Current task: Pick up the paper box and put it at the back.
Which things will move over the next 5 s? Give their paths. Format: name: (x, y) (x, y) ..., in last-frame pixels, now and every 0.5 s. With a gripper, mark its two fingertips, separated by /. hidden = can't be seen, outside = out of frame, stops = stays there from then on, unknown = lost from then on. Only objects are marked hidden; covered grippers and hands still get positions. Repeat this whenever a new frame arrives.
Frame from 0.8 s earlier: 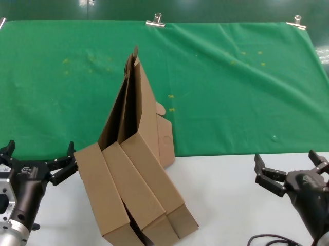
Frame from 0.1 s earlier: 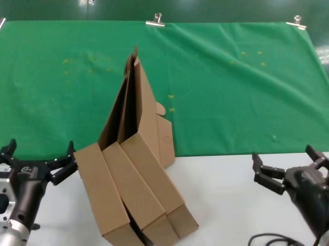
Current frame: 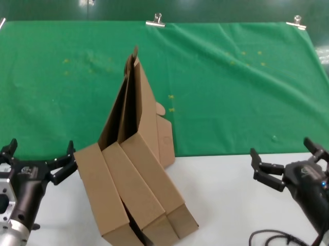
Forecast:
brown cardboard box with open lid: (156, 150) (155, 150) (155, 150) (155, 150) (155, 150) (155, 152) (213, 114) (271, 69) (278, 43) (241, 77) (227, 94)
brown cardboard box with open lid: (113, 166) (108, 166) stops
left gripper: (14, 139)/(71, 141) (23, 136)/(65, 137) (33, 133)/(59, 133) (42, 132)/(51, 132) stops
right gripper: (252, 149)/(306, 139) (226, 206)/(256, 162) (203, 242)/(216, 183) (191, 245)/(194, 201) (188, 240)/(189, 215) (187, 234)/(188, 227) (232, 190)/(233, 187) (266, 137)/(268, 135) (248, 100)/(249, 97) (253, 121)/(254, 118) (251, 136)/(253, 124)

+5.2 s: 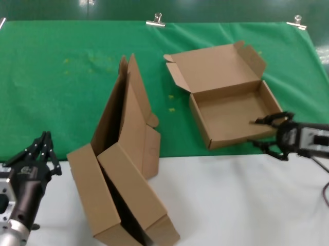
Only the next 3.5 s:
brown cardboard box with open lid: (106, 166) (106, 166) (107, 166) (107, 166) (109, 166) (113, 166) stops
left gripper: (44, 132)/(49, 132) (44, 132)/(49, 132) (35, 134)/(56, 134) (27, 135)/(62, 136) (18, 137)/(68, 138) (13, 140)/(71, 141) stops
right gripper: (247, 140)/(250, 122) (287, 117)/(318, 102) (285, 123)/(320, 110) (283, 128)/(323, 118) (279, 135)/(323, 126) (268, 146)/(314, 137) (260, 152)/(309, 145) (257, 156)/(308, 150)

